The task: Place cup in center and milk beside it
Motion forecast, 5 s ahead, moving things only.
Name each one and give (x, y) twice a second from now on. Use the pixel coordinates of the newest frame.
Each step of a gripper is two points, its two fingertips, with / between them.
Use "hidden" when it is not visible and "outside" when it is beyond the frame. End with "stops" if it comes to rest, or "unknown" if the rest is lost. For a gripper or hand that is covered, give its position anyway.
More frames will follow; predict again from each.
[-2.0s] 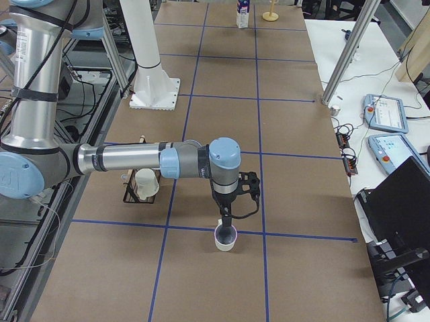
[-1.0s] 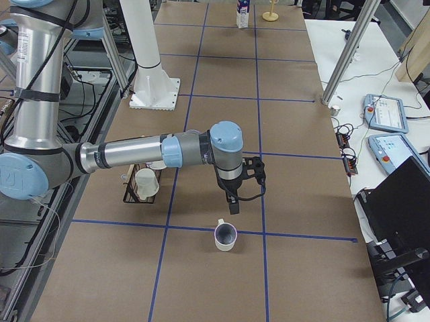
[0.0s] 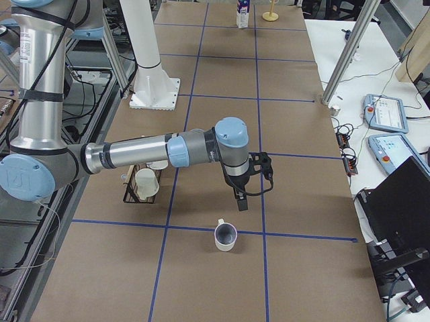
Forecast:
white cup with dark interior: (225, 237) (225, 237) (225, 237) (225, 237) (226, 237) (231, 229) (237, 221) (246, 186) (251, 138) (243, 106) (235, 97)
robot's right gripper: (238, 188)/(243, 210) (238, 205)/(241, 227) (236, 214)/(237, 233) (229, 220)/(229, 235) (227, 222)/(227, 234) (227, 227)/(227, 229) (233, 214)/(234, 215) (250, 180)/(251, 181) (254, 127)/(254, 127) (245, 91)/(244, 92) (241, 89)/(241, 89)

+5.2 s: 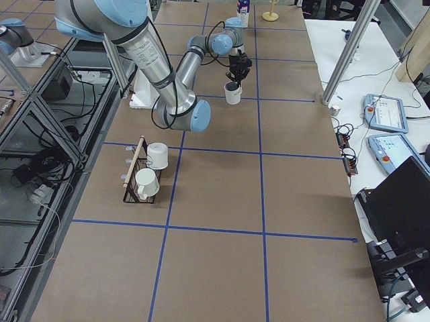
robot's left gripper: outside outside outside outside outside outside outside outside outside outside/(246, 1) (246, 1)/(247, 5)
robot's right gripper: (238, 87)/(238, 87) (233, 82)/(232, 82) (235, 85)/(234, 85) (239, 84)/(235, 85) (248, 67)/(235, 72) (261, 80)/(253, 89) (268, 127)/(269, 142) (244, 185)/(248, 207) (236, 201)/(238, 224) (235, 203)/(237, 226) (235, 205)/(237, 228)

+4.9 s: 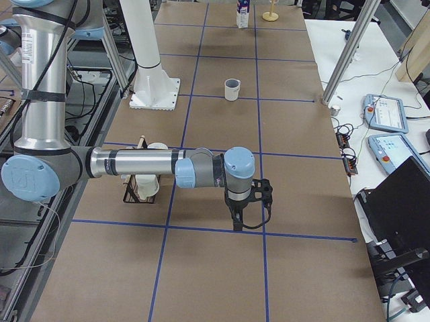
blue and white milk carton: (243, 13) (243, 13) (243, 13) (244, 13) (245, 13) (247, 11) (244, 28) (242, 45) (239, 59) (234, 65) (230, 71)
robot's left gripper: outside/(248, 4) (245, 4)/(246, 9) (245, 5)/(246, 9) (246, 7)/(246, 9) (248, 5)/(248, 7) outside/(252, 2) (255, 9)/(255, 11) (251, 35)/(252, 38) (241, 52)/(242, 56) (235, 60)/(236, 64) (234, 61)/(234, 65)
robot's right gripper: (235, 204)/(237, 228) (236, 212)/(238, 235) stops

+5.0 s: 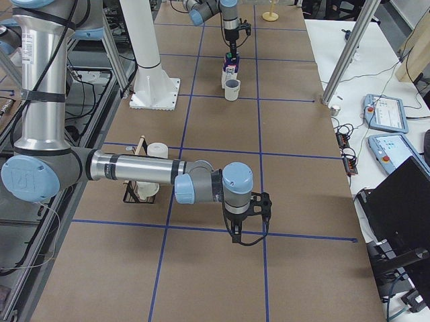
robot's left gripper: (234, 61)/(234, 66) (234, 57)/(234, 64) (237, 52)/(237, 58) (248, 38)/(245, 46) (256, 15)/(252, 23) (251, 1)/(249, 8) outside/(240, 2) outside stops

